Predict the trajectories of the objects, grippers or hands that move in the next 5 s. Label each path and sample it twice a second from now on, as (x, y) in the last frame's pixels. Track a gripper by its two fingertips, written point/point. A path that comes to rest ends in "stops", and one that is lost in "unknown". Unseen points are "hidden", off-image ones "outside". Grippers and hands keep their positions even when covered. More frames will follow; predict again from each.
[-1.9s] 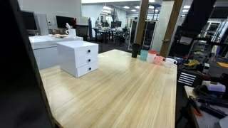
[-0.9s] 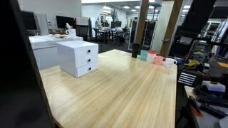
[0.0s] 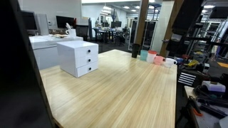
gripper: (177, 46)/(171, 51) (158, 43)/(149, 45) (150, 44)/(141, 44) (145, 44)/(137, 45) (144, 45)/(137, 46) (144, 45)/(137, 46) (144, 45)/(136, 46) (142, 44)/(136, 45) (140, 43)/(134, 45) (139, 42)/(135, 44) (138, 41)/(133, 43)

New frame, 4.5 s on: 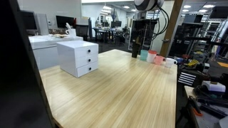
gripper: (140, 43)/(135, 45) (138, 41)/(133, 43) (137, 41)/(132, 43) (140, 43)/(134, 44) (143, 45)/(135, 46) (145, 47)/(137, 47) (149, 47)/(141, 47) (153, 49)/(144, 50) (154, 51)/(145, 52) stops

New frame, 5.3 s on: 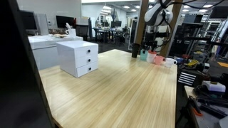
white cup with red rim: (151, 57) (151, 57) (151, 57) (150, 56) (148, 53) (146, 46) (143, 39) (140, 36) (138, 39) (137, 42) (138, 44)
gripper: (152, 53)/(144, 53) (152, 55)/(145, 56) (149, 56)/(146, 57) (147, 56)/(147, 56) (146, 53)/(146, 53) (143, 46)/(143, 46) (140, 38)/(139, 38) (137, 34)/(137, 34) (135, 39)/(134, 39) (134, 41)/(134, 41) (134, 44)/(134, 44)

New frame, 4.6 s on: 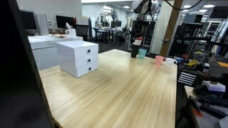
white cup with red rim: (138, 42) (138, 45) (138, 46) stops
tall black cup: (135, 51) (135, 52) (136, 53) (137, 53) (137, 54) stops
gripper: (134, 42)/(134, 42) (134, 44)/(134, 44) (135, 45)/(134, 45) (134, 46)/(134, 46) (135, 46)/(135, 46) (136, 47)/(135, 47) (140, 50)/(134, 51) (141, 47)/(133, 48) (141, 44)/(133, 44) (139, 36)/(130, 35) (144, 33)/(135, 31)

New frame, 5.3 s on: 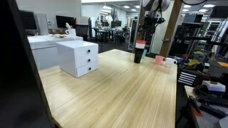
teal cup: (142, 54) (142, 54) (142, 54) (142, 54) (142, 54) (142, 54) (142, 54) (142, 54) (141, 53) (140, 48) (137, 38)
gripper: (149, 38)/(140, 37) (152, 44)/(143, 44) (153, 47)/(143, 47) (153, 49)/(143, 48) (152, 50)/(143, 50) (153, 52)/(143, 51) (151, 53)/(145, 53) (148, 53)/(146, 53) (146, 52)/(145, 52) (145, 48)/(144, 48) (142, 37)/(141, 37)

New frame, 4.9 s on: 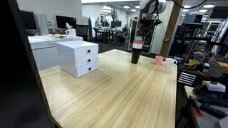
teal cup: (138, 41) (133, 31) (134, 28) (136, 30) (137, 33) (139, 36) (138, 40) (138, 44) stops
gripper: (143, 41)/(142, 41) (137, 30)/(137, 30) (138, 27)/(137, 27) (144, 30)/(143, 30) (145, 34)/(144, 34) (144, 35)/(143, 35) (143, 36)/(143, 36) (145, 39)/(142, 39) (147, 34)/(139, 32) (155, 35)/(145, 34) (160, 42)/(151, 41)

